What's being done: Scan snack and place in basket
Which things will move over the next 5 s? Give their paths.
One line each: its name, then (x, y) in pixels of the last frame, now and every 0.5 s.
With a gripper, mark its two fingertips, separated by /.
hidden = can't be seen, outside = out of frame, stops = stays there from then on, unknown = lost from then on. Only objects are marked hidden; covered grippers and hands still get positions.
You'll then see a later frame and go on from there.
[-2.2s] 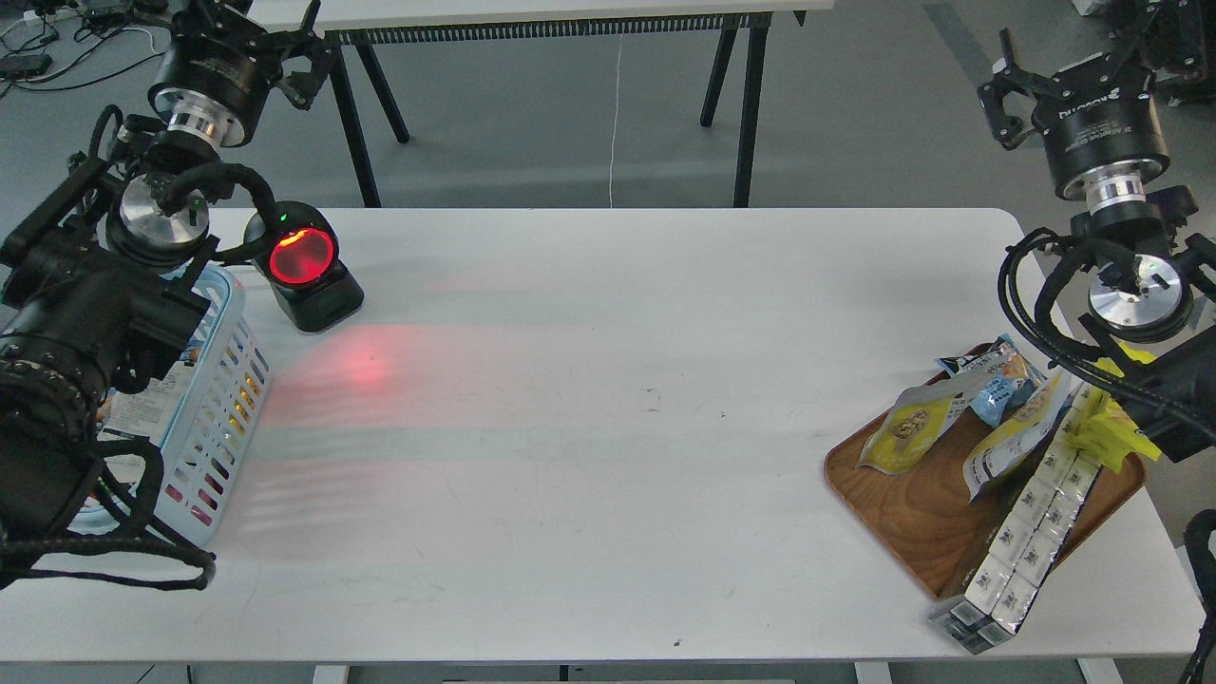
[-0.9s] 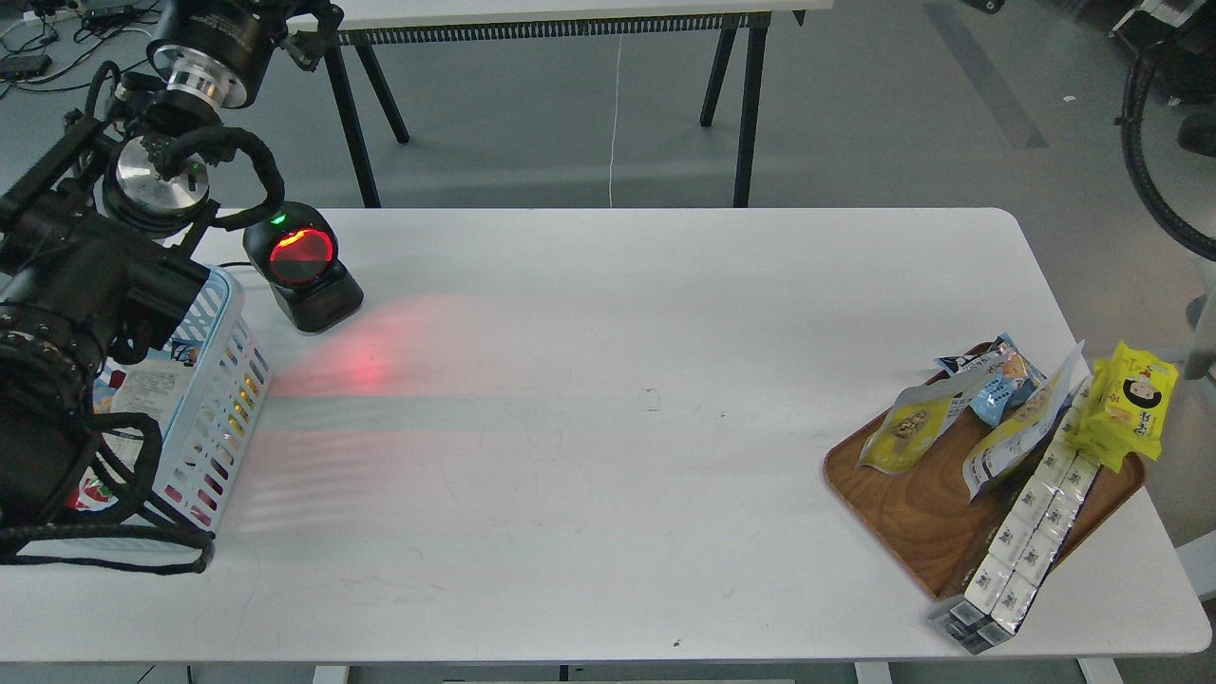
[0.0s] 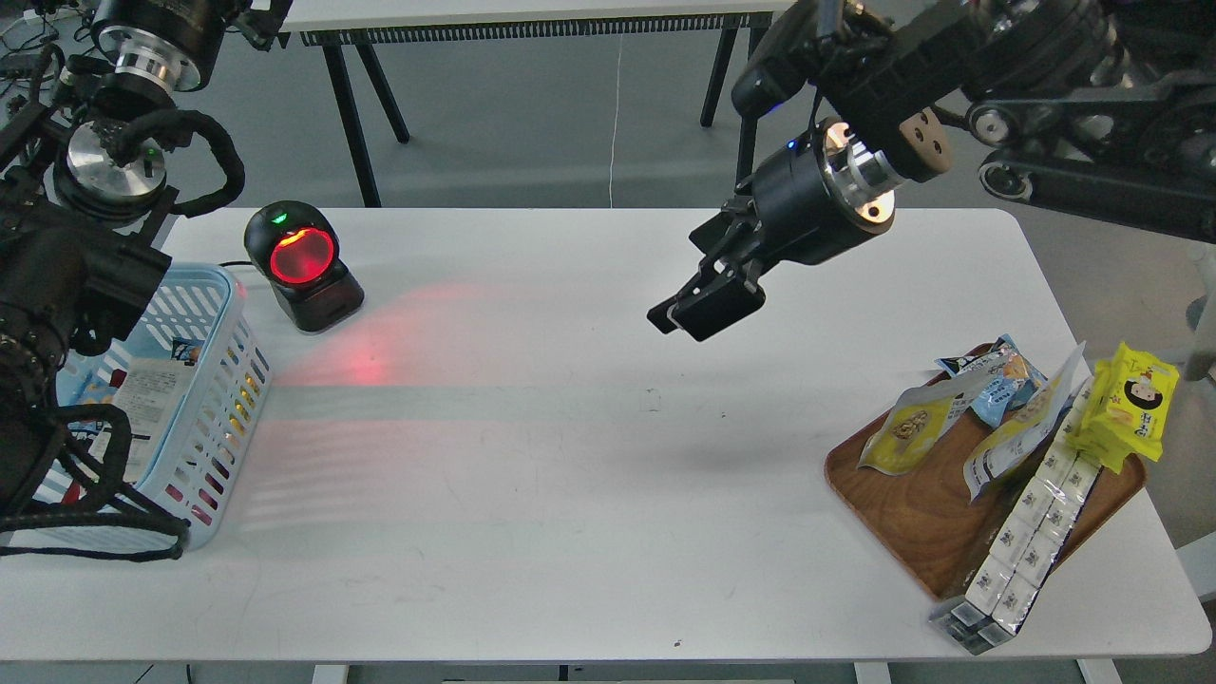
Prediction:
yellow and white snack pouch: (923, 416) (923, 416) (923, 416) (920, 416) (910, 414) (833, 365) (736, 321) (649, 342) (577, 367) (573, 384) (575, 390)
robot's right gripper: (659, 312)/(697, 240) (858, 415)/(856, 326) (916, 425)/(922, 352) (924, 409)/(928, 376) (929, 389)/(929, 389) (873, 331)/(873, 331) (769, 306)/(769, 306) (663, 301)/(663, 301) (595, 344)/(595, 344) (588, 374)/(588, 374) (590, 363)/(590, 356)

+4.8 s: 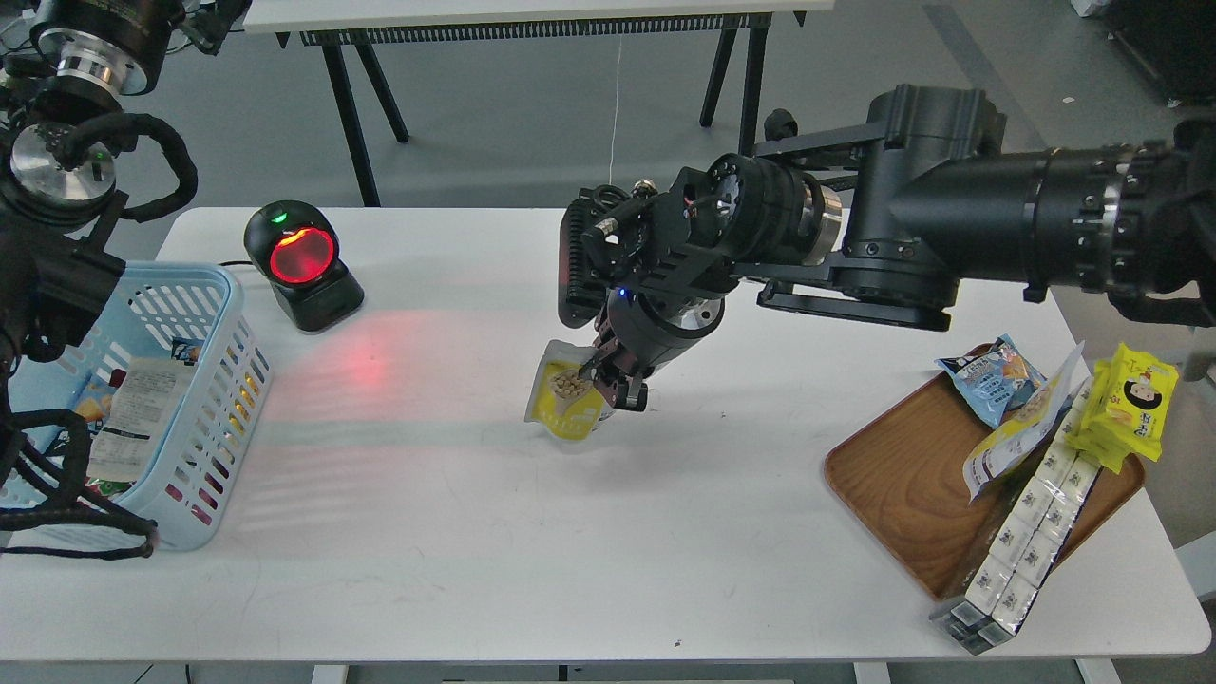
robot's left gripper: outside outside outside outside outside (620, 15)/(561, 21) (621, 260)/(576, 198) (632, 356)/(604, 286) (595, 386)/(576, 334) (575, 368)/(572, 361) (569, 355)/(569, 355)
robot's right gripper: (591, 373)/(591, 369) (588, 365)/(588, 355) (615, 305)/(618, 263) (689, 181)/(735, 112) (790, 44)/(840, 56) outside outside/(937, 8) outside/(972, 63) outside/(967, 40) outside/(969, 38) outside/(976, 36)

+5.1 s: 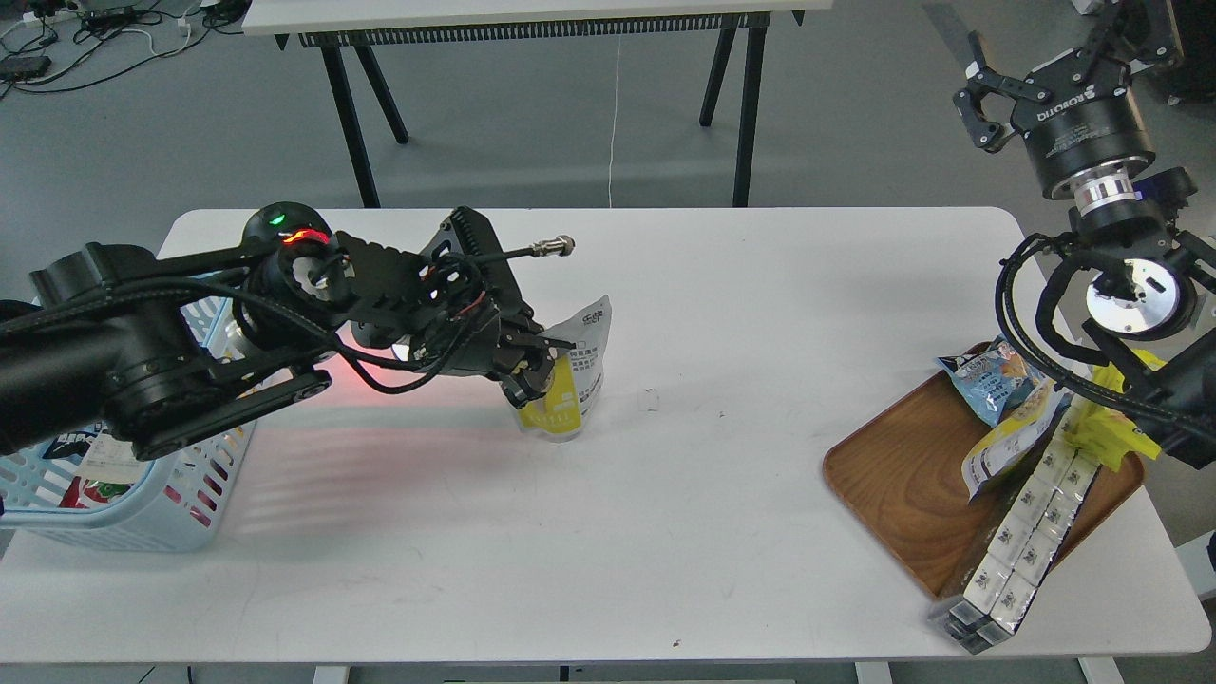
yellow and white snack pouch: (562, 371) (505, 323) (443, 309) (409, 289) (405, 287) (438, 257) (301, 229) (115, 224) (95, 300) (93, 308) (196, 338)
robot's left gripper: (564, 346)/(564, 346) (480, 291)/(480, 291) (430, 271)/(430, 271) (402, 258)/(401, 257) (400, 257)/(400, 257) (421, 233)/(421, 233) (254, 146)/(253, 146) (76, 201)/(75, 200) (59, 271)/(57, 270) (69, 274)/(64, 271) (97, 262)/(39, 227)

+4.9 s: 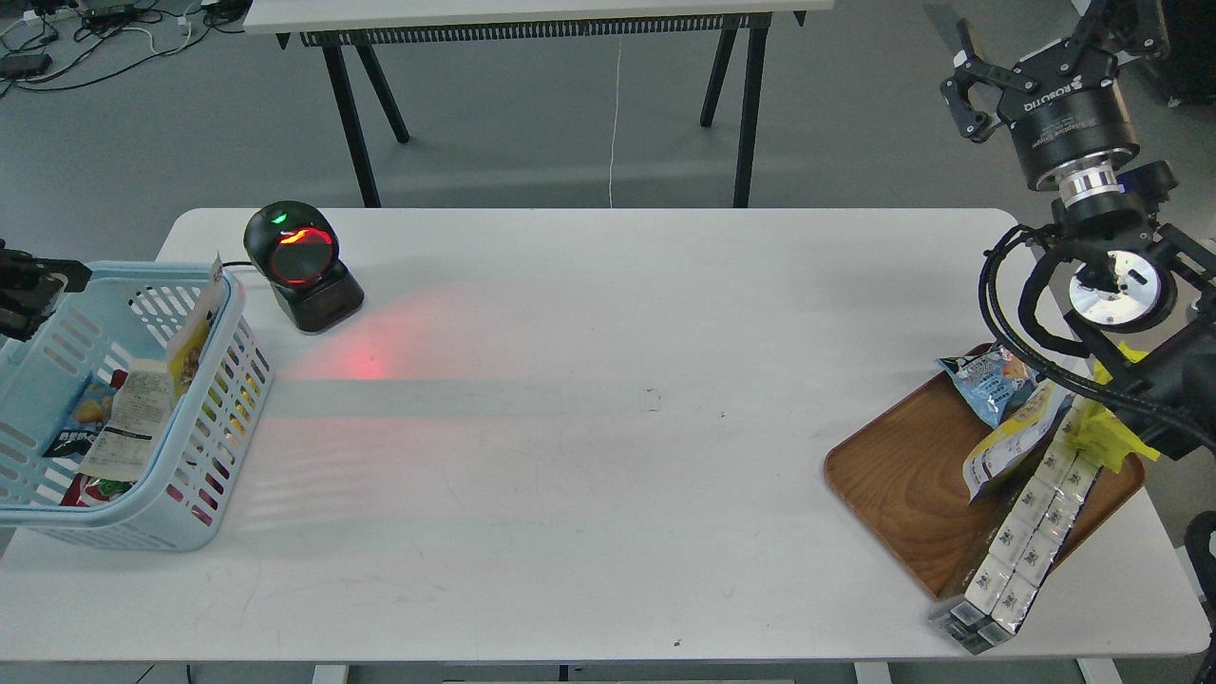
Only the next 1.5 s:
robot's left gripper: (78, 276)/(58, 263) outside/(37, 14) outside outside
robot's right gripper: outside/(971, 18) outside outside outside

